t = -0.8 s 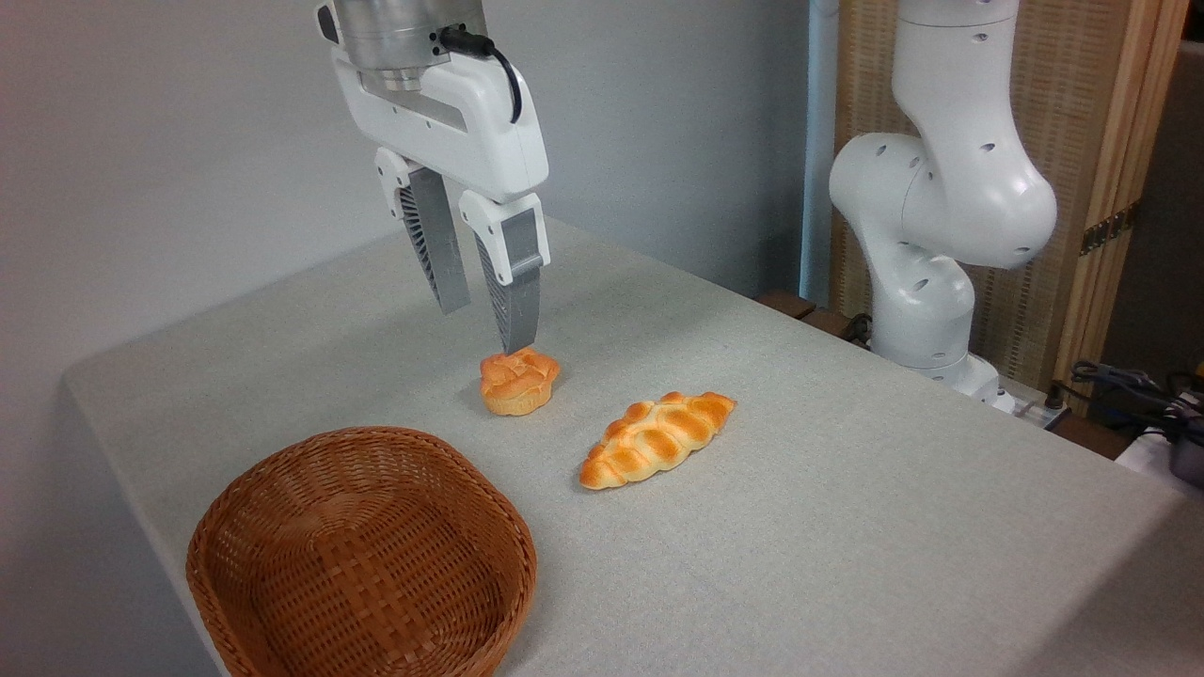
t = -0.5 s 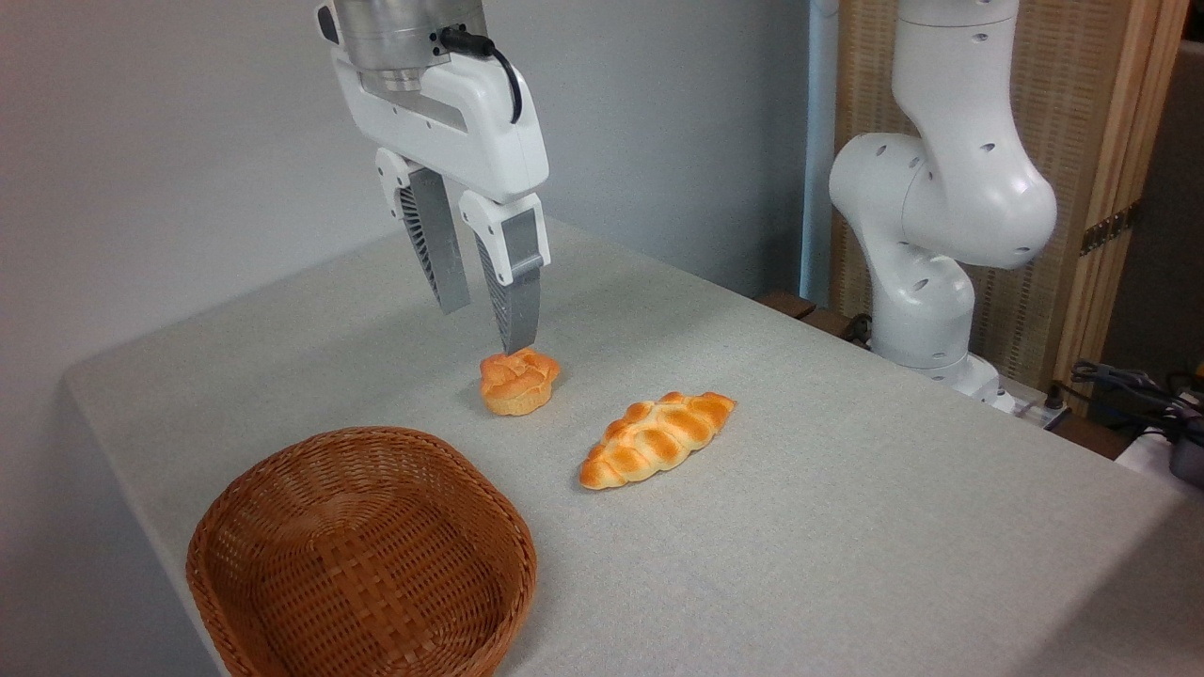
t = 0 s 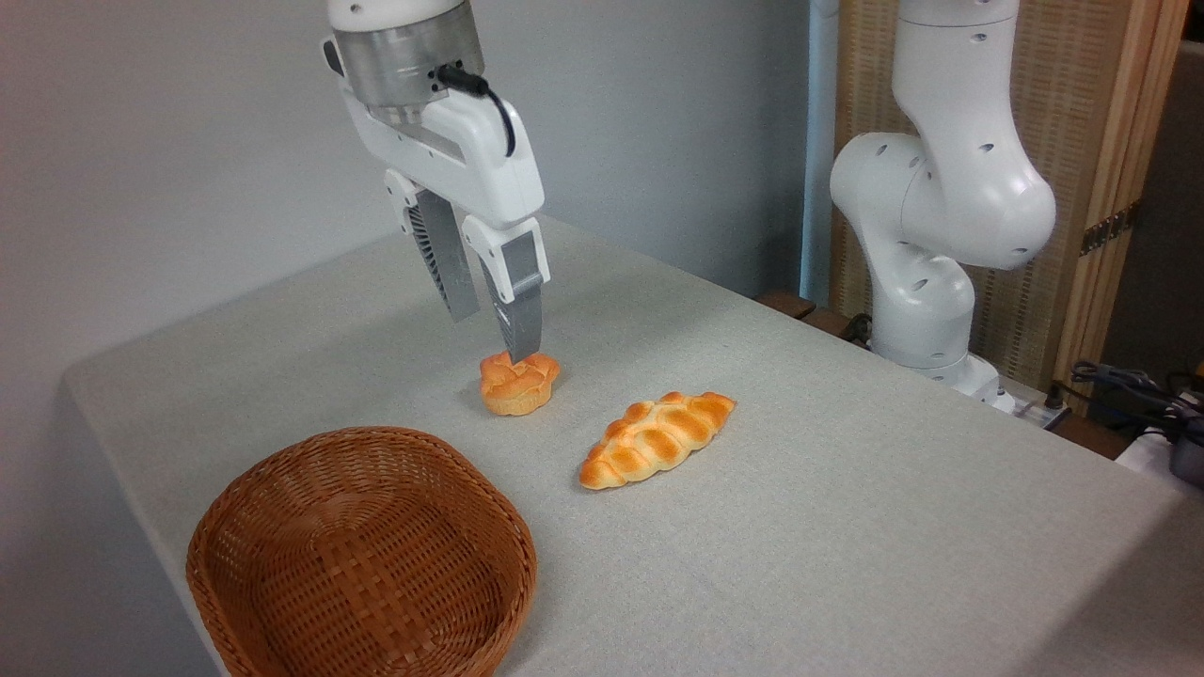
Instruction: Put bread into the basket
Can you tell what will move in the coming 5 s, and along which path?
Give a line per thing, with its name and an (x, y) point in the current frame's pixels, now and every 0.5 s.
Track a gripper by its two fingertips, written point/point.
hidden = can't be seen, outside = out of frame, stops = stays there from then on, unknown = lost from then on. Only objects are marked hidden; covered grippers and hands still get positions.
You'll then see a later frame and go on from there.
round orange bread roll: (519, 382) (519, 382) (519, 382) (519, 382) (521, 385) (520, 384) (507, 355) (393, 393) (361, 445) (356, 495) (352, 536)
white gripper with gray fingers: (465, 318)/(525, 359) (481, 327)/(525, 372) (500, 344)/(532, 390) (506, 356)/(538, 401) (511, 365)/(532, 393) (509, 364)/(527, 388) (496, 334)/(513, 357) (383, 371)/(403, 393) (339, 412)/(362, 443) (319, 449)/(345, 492) (312, 456)/(348, 506)

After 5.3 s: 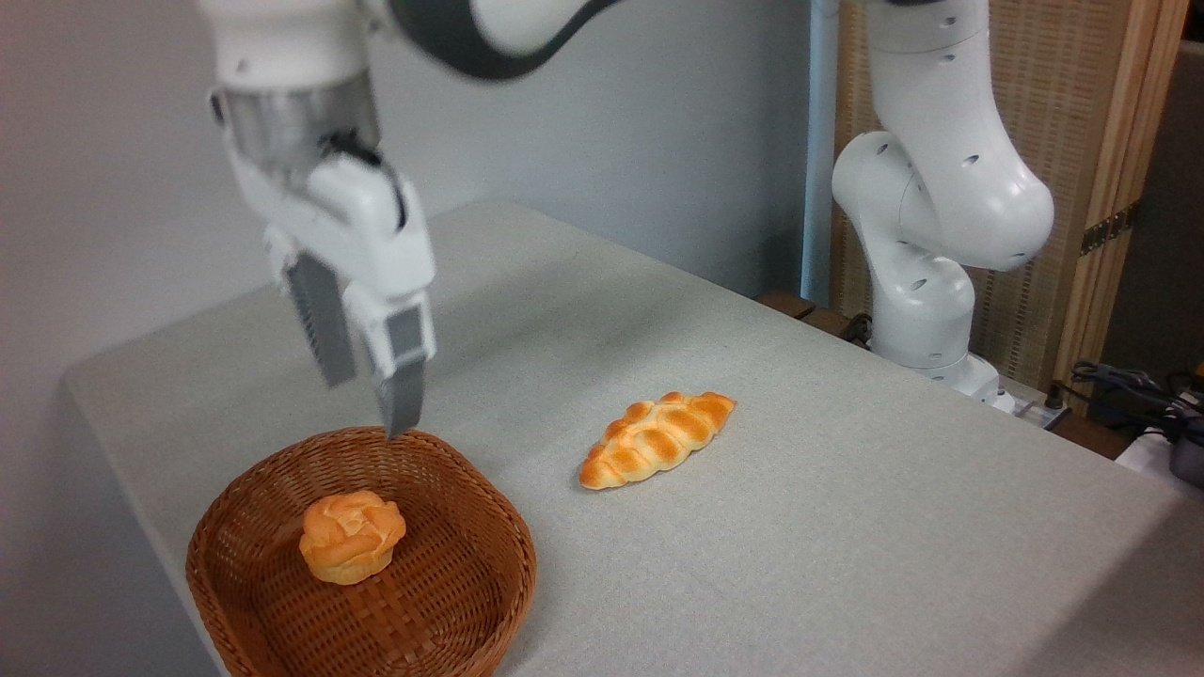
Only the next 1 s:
white gripper with gray fingers: (340, 384)/(401, 434) (433, 329)/(497, 372) (438, 310)/(510, 354)

